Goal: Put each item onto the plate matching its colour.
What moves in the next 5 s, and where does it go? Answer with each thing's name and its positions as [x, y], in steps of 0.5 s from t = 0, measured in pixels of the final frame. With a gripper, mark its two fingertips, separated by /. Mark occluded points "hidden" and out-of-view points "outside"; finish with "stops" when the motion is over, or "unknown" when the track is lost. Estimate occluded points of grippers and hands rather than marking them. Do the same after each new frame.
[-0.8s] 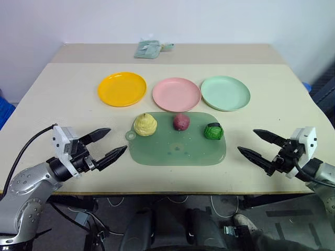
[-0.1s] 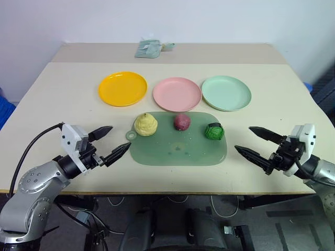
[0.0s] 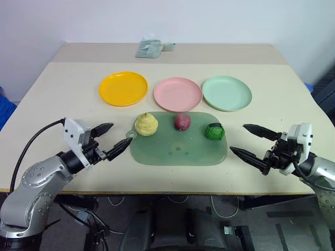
pale yellow cabbage: [146, 125] [146, 125] [147, 122] [133, 101] [121, 85] [121, 92] [122, 95] [122, 95] [121, 95] [120, 95] [118, 96]
red onion: [182, 122] [182, 122] [182, 122] [182, 122] [183, 122] [179, 122] [179, 121] [179, 121] [178, 117] [175, 104] [172, 97]
left gripper: [114, 123]/[133, 138] [124, 117]/[145, 126] [134, 114]/[153, 120] [127, 96]/[143, 99] [116, 81]/[131, 81] [119, 88]/[136, 94] [121, 114]/[132, 133] [120, 129]/[129, 155] [118, 128]/[129, 154] [117, 124]/[132, 148] [119, 124]/[135, 146]
right gripper: [243, 125]/[229, 147] [227, 124]/[217, 151] [221, 122]/[211, 150] [222, 117]/[210, 144] [219, 106]/[205, 131] [210, 99]/[195, 123] [191, 105]/[179, 126] [180, 110]/[171, 129] [178, 108]/[170, 124] [176, 95]/[165, 103] [181, 91]/[170, 98]

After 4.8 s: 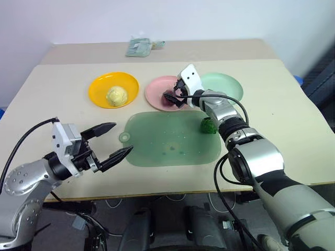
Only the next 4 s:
red onion: [169, 98] [177, 96] [184, 95] [187, 94] stops
green cabbage: [209, 126] [211, 126] [212, 126] [213, 127] [214, 127] [214, 128] [216, 123] [222, 112] [228, 102]
left gripper: [117, 123]/[133, 146] [122, 124]/[138, 146] [128, 124]/[143, 146] [132, 125]/[146, 148] [131, 127]/[146, 149] [130, 128]/[146, 151] [127, 126]/[143, 147] [119, 123]/[139, 140] [112, 119]/[134, 134]
right gripper: [174, 87]/[163, 94] [191, 96]/[181, 105] [209, 106]/[199, 116] [214, 114]/[204, 125] [213, 116]/[202, 128] [213, 118]/[200, 130] [216, 111]/[202, 124] [221, 93]/[205, 105] [225, 75]/[208, 86]

